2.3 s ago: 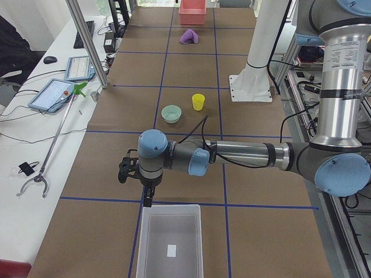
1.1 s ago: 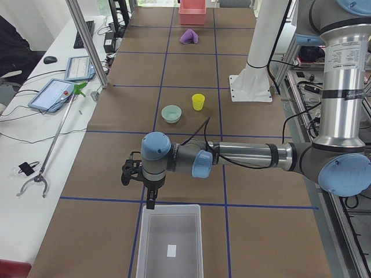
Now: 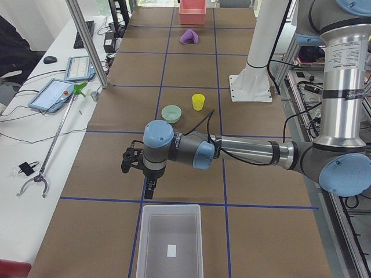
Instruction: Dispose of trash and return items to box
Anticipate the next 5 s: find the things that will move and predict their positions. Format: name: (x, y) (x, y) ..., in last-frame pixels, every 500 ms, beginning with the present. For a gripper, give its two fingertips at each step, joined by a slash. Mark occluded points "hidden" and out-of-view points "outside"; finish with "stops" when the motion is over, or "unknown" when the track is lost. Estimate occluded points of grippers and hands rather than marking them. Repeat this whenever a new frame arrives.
pale green bowl: (171, 114) (171, 114) (171, 114) (171, 114) (171, 114) (168, 111) (165, 108) (163, 106) hidden hidden (163, 228)
robot's left gripper: (149, 195)/(154, 175) (155, 167)/(158, 149) (170, 133)/(169, 119) (173, 128)/(169, 115) (173, 125)/(170, 113) (175, 124)/(173, 117) (175, 115)/(175, 115) (162, 123)/(161, 123) (149, 175)/(149, 174) (155, 227)/(155, 226) (168, 244)/(168, 244)
robot's right gripper: (180, 4)/outside (179, 3)/outside (180, 3)/outside (180, 3)/outside (180, 4)/outside (180, 4)/(181, 1) (180, 5)/(181, 2) (180, 6)/(181, 3) (180, 9)/(181, 5) (180, 12)/(182, 9) (182, 16)/(183, 12)

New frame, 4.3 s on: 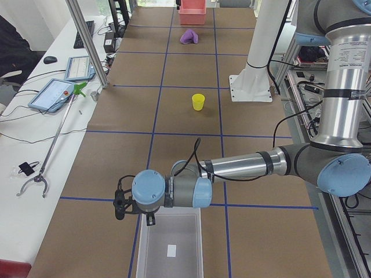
pale green bowl: hidden hidden (164, 229) (166, 233) (168, 236) stops
purple cloth: (189, 37) (189, 37) (189, 37) (189, 37) (189, 37) (189, 37) (189, 37) (189, 37) (186, 31) (182, 24) (181, 11)
robot's left gripper: (149, 207)/(149, 206) (163, 239)/(163, 239) (170, 245)/(170, 245) (172, 242)/(172, 241) (168, 249)/(167, 229) (160, 236)/(160, 212) (148, 216)/(148, 193) (140, 200)/(140, 178) (143, 177)/(141, 156) (158, 144)/(155, 128) (177, 120)/(173, 106)
robot's right gripper: (180, 10)/(181, 7) (181, 14)/(182, 10) (183, 17)/(183, 13) (183, 18)/(184, 14) (184, 20)/(184, 16) (188, 27)/(187, 22) (189, 35)/(188, 30) (189, 36)/(188, 34) (188, 32)/(188, 32) (183, 22)/(183, 22) (182, 7)/(182, 7)

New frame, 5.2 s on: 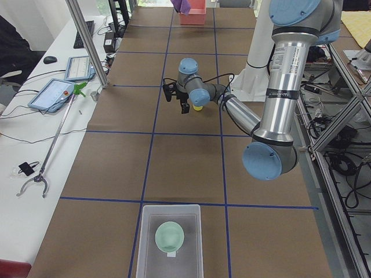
yellow cup: (198, 102) (198, 102) (198, 102) (199, 98) (199, 91) (193, 83) (173, 97) (153, 124) (144, 195) hidden hidden
purple cloth: (181, 4) (184, 2) (187, 1) (190, 0) (193, 0) (194, 1) (193, 6) (191, 10) stops
robot's left gripper: (183, 114)/(179, 100) (197, 109)/(193, 97) (203, 109)/(199, 98) (201, 107)/(200, 104) (202, 93)/(202, 93) (194, 86)/(193, 86) (175, 97)/(175, 96) (146, 135)/(146, 135) (141, 201)/(141, 201) (161, 247)/(161, 246) (174, 268)/(174, 267)
robot's right gripper: outside outside outside outside outside outside outside outside (182, 3)/outside (183, 11)/(184, 7) (185, 16)/(186, 13)

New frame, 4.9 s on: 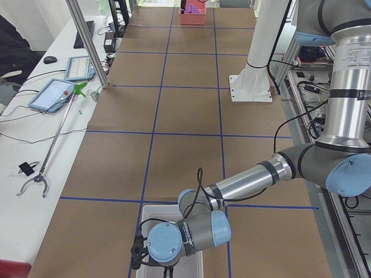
robot's left gripper: (173, 265)/(173, 264) outside outside outside/(171, 266) (138, 259)/(142, 230) (122, 212)/(131, 186) (126, 185)/(135, 164) (139, 196)/(146, 176) (142, 204)/(148, 183) stops
robot's right gripper: (184, 16)/(186, 12) (185, 19)/(186, 15) (185, 19)/(186, 15) (185, 19)/(186, 15) (186, 19)/(187, 15) (186, 18)/(187, 13) (184, 12)/(185, 7) (187, 10)/(189, 6) (187, 6)/(189, 3) stops

